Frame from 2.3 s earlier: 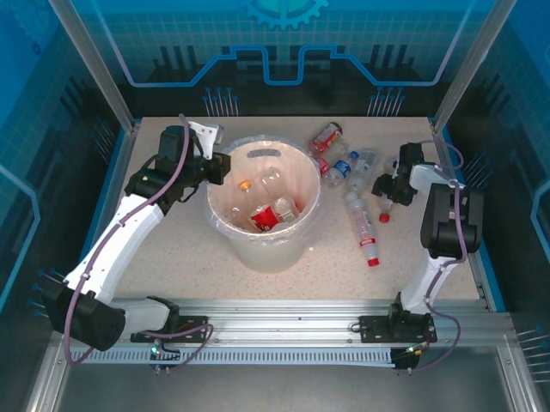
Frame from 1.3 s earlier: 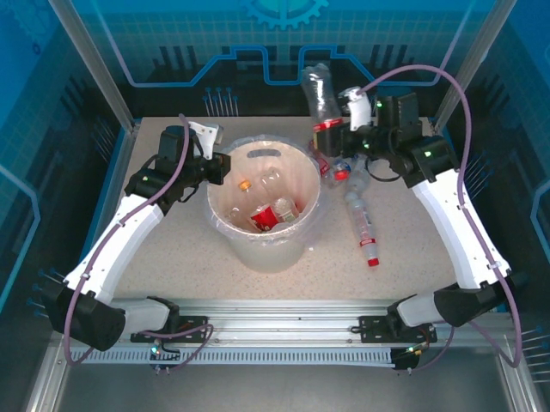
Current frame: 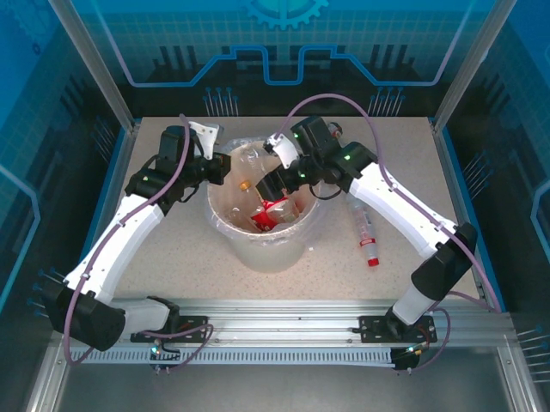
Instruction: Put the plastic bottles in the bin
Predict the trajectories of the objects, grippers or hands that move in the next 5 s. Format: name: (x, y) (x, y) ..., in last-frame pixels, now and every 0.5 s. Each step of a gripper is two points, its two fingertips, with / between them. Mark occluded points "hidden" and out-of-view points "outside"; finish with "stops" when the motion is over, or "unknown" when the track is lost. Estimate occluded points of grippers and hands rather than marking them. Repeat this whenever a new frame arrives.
large Coca-Cola bottle: (262, 186) (262, 196) stops
slim bottle with red cap: (364, 231) (364, 231) (364, 231) (364, 231) (364, 231) (364, 231) (364, 229) (364, 228) (350, 219) (315, 200) (279, 180)
robot's right gripper: (260, 190)/(277, 175) (260, 178)/(275, 166) (251, 193)/(262, 184) (268, 172)/(284, 158) (341, 182)/(365, 176) (354, 220)/(383, 216) (349, 229)/(374, 226) (353, 226)/(370, 225) (353, 206)/(368, 205) (330, 135)/(346, 129) (250, 165)/(263, 155)

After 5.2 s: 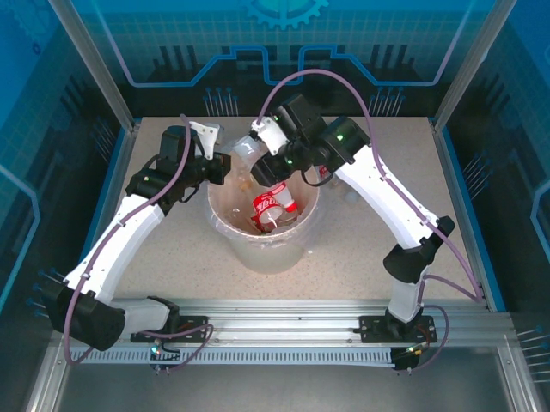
white bin with plastic liner: (265, 204) (265, 204) (264, 204) (258, 202) (252, 199) (241, 196) (239, 195) (248, 198) (256, 201) (263, 205) (265, 207)
large Coca-Cola bottle: (260, 197) (260, 197) (259, 197) (253, 194) (247, 192) (236, 188) (234, 187) (244, 191) (253, 194) (259, 198) (261, 200)
slim bottle with red cap: (265, 173) (273, 179) (278, 184) (270, 180) (263, 176) (249, 171) (247, 171) (259, 176) (270, 180) (278, 185) (280, 187)
clear bottle with white cap: (361, 174) (361, 174) (361, 174) (361, 174) (361, 174) (361, 174) (361, 174) (363, 176) (378, 169) (355, 144) (293, 151)
clear bottle with orange cap: (253, 203) (253, 203) (251, 203) (245, 202) (238, 201) (226, 199) (223, 198) (234, 200) (243, 202) (252, 204) (255, 205)
robot's left gripper: (228, 160)/(229, 160) (228, 160)/(229, 160) (228, 160)/(229, 160) (228, 160)/(229, 160) (218, 160)/(220, 161) (190, 161)/(191, 161) (191, 161)/(192, 161) (203, 159)/(204, 159) (219, 159)/(221, 159) (228, 158)/(230, 158) (232, 159)/(234, 159)
robot's right gripper: (257, 176)/(269, 165) (268, 192)/(284, 178) (266, 178)/(281, 165) (266, 178)/(277, 169) (305, 146)/(327, 137) (363, 160)/(389, 167) (354, 168)/(374, 177) (353, 176)/(371, 185) (371, 176)/(388, 184) (357, 146)/(377, 147) (273, 162)/(289, 150)

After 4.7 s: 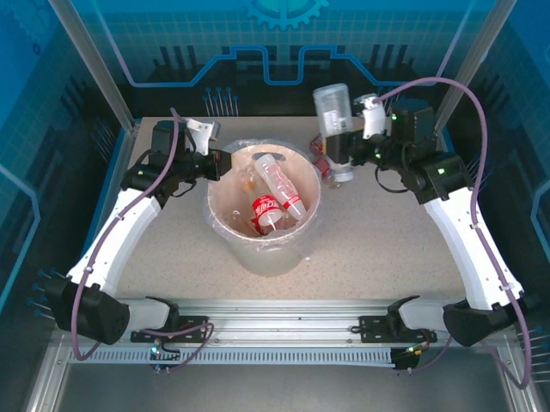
clear bottle with white cap: (335, 130) (266, 165) (269, 185) (275, 181) (279, 179) (283, 178) (289, 178) (292, 178) (292, 179) (293, 183) (294, 185)
robot's right gripper: (327, 141)/(346, 136) (260, 179)/(275, 167) (264, 201)/(282, 188) (268, 184)/(289, 168) (268, 184)/(281, 173) (281, 172)/(298, 161) (283, 178)/(300, 165) (284, 165)/(305, 149) (281, 179)/(294, 169) (280, 167)/(298, 154) (274, 165)/(285, 157)

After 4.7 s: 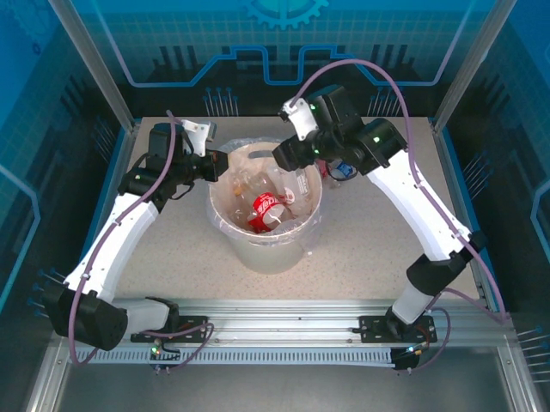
white bin with plastic liner: (266, 204) (266, 204) (265, 203) (251, 198) (242, 195) (239, 194) stops
large Coca-Cola bottle: (261, 199) (261, 199) (260, 198) (246, 192) (236, 188) (234, 187) stops
slim bottle with red cap: (284, 191) (284, 191) (282, 188) (265, 182) (252, 178) (249, 177) stops
clear bottle with white cap: (294, 185) (295, 185) (293, 182) (275, 173) (263, 166) (259, 165) stops
small bottle with blue label: (343, 171) (343, 171) (343, 171) (343, 171) (346, 173) (351, 176) (356, 179) (362, 185) (367, 185) (371, 186) (373, 183)
clear bottle with orange cap: (249, 206) (249, 206) (247, 205) (232, 204) (222, 202) (219, 201) stops
robot's left gripper: (228, 159)/(229, 159) (227, 159)/(229, 159) (226, 159)/(227, 159) (205, 159)/(206, 159) (181, 159)/(182, 159) (182, 159)/(183, 159) (184, 159)/(185, 159) stops
robot's right gripper: (278, 155)/(295, 143) (274, 167)/(284, 160) (279, 155)/(297, 144) (347, 143)/(368, 144) (344, 155)/(364, 165) (341, 163)/(361, 175) (361, 177)/(382, 188) (357, 173)/(378, 185) (364, 176)/(378, 184) (366, 176)/(384, 186) (368, 179)/(382, 186)

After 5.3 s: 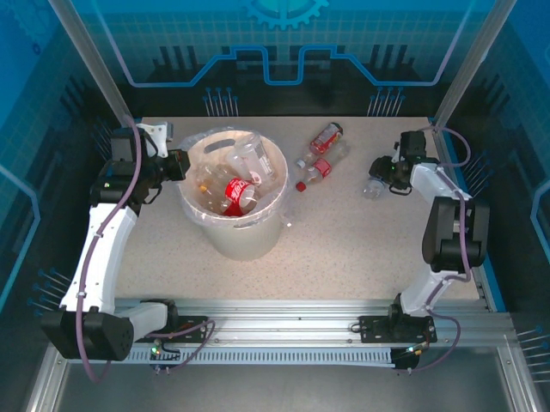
large Coca-Cola bottle: (232, 187) (238, 186) (241, 188) stops
slim bottle with red cap: (246, 176) (256, 177) (259, 178) hidden hidden hidden hidden hidden hidden (260, 183) (260, 183)
clear bottle with white cap: (257, 164) (266, 164) stops
small bottle with blue label: (377, 179) (368, 142) (284, 144) (257, 164) (259, 172) (260, 176) stops
robot's left gripper: (187, 158)/(188, 158) (196, 155)/(197, 155) stops
robot's right gripper: (374, 172)/(387, 178) (361, 137)/(377, 139) (272, 146)/(285, 135) (245, 174)/(257, 162) (254, 187)/(268, 169) (254, 172)/(267, 154) (250, 178)/(261, 165) (275, 151)/(296, 139) (334, 143)/(359, 149) (329, 160)/(352, 174) (311, 164)/(333, 176)

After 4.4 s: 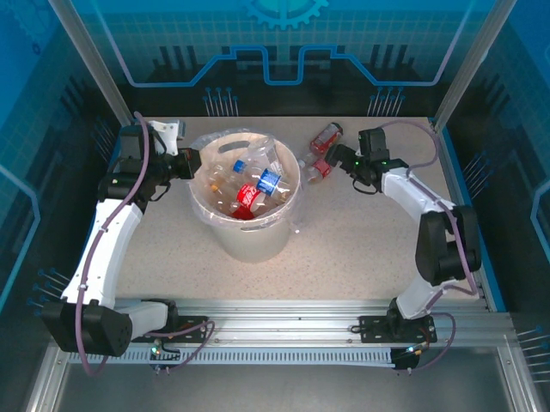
large Coca-Cola bottle: (243, 191) (243, 191) (243, 191) (243, 191) (243, 191) (243, 191) (246, 193) (252, 197) stops
slim bottle with red cap: (260, 183) (260, 183) (260, 183) (260, 183) (260, 183) (260, 183) (265, 185) (271, 189) (271, 189) hidden hidden
clear bottle with white cap: (269, 167) (269, 167) (269, 167) (269, 167) (269, 167) (269, 167) (273, 169) (280, 173) stops
small bottle with blue label: (263, 179) (263, 179) (263, 179) (263, 179) (263, 179) (263, 179) (267, 181) (273, 186) stops
bottle with red cap and red label: (325, 165) (323, 167) (326, 169) (346, 171) (352, 167) (354, 153) (330, 137) (267, 146) (257, 169) (255, 196) (248, 204)
robot's left gripper: (199, 156)/(200, 156) (199, 156)/(200, 156) (199, 156)/(200, 156) (199, 156)/(200, 156) (199, 156)/(200, 156) (200, 156)/(201, 156) (205, 157)/(206, 157) (211, 158)/(212, 158) stops
robot's right gripper: (331, 157)/(354, 170) (312, 165)/(334, 178) (312, 167)/(332, 178) (336, 178)/(352, 186) (346, 184)/(361, 190) (351, 172)/(366, 176) (334, 153)/(351, 150) (270, 170)/(284, 161) (264, 186)/(281, 175) (263, 189)/(279, 177) (249, 207)/(259, 197)

